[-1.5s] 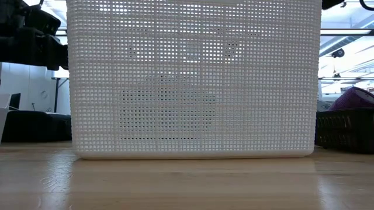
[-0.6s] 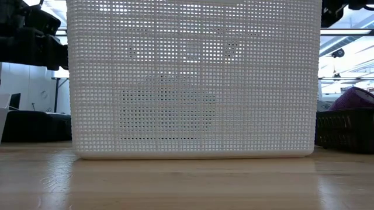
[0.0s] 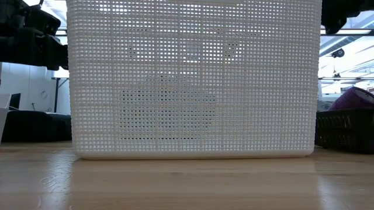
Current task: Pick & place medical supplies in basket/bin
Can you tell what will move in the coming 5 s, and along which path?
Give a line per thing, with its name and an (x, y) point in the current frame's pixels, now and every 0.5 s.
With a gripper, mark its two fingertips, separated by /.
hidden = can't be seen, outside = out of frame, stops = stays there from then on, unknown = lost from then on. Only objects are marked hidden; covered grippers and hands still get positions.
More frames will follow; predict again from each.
right gripper: (280, 32)/(283, 34) outside outside outside outside (260, 12)/(269, 12) (266, 32)/(280, 32) (272, 61)/(292, 62) (271, 82)/(298, 85) (268, 81)/(298, 84) (268, 91)/(300, 94)

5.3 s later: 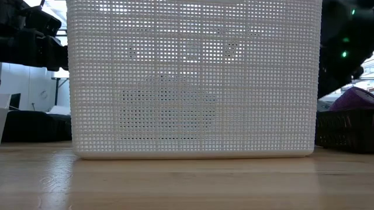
grey soft medical item: (307, 118) hidden hidden hidden hidden hidden (305, 114) (298, 95) (288, 71) (282, 40) (277, 15)
right gripper: (272, 108)/(304, 111) (273, 123)/(304, 125) (276, 135)/(302, 137) (283, 136)/(293, 138) (285, 133)/(293, 134) (287, 130)/(293, 131) (289, 111)/(293, 112) (291, 79)/(295, 80) (286, 50)/(290, 51) (280, 22)/(285, 23) outside

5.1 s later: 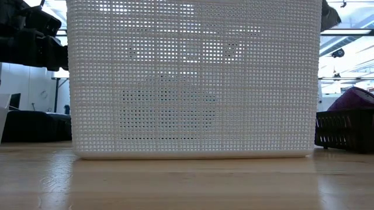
white mesh plastic basket: (195, 76) (195, 76) (195, 76) (195, 76) (195, 76) (195, 76) (195, 76) (204, 76) stops
grey soft medical item: (276, 12) (228, 2) (198, 28) (201, 74) (199, 87) (199, 88) (199, 88) (208, 91) (213, 100) stops
right gripper: outside outside (202, 7)/(206, 8) (207, 49)/(211, 51) (205, 63)/(209, 65) (202, 64)/(214, 66) (198, 63)/(219, 66) (211, 56)/(244, 61) (245, 42)/(277, 47) (257, 23)/(289, 28) (260, 9)/(292, 15)

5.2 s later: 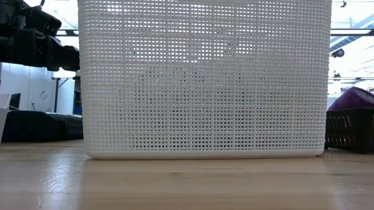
right gripper: outside (272, 9)/(295, 12) (276, 29)/(290, 32) (279, 49)/(285, 52) (277, 58)/(281, 61) stops

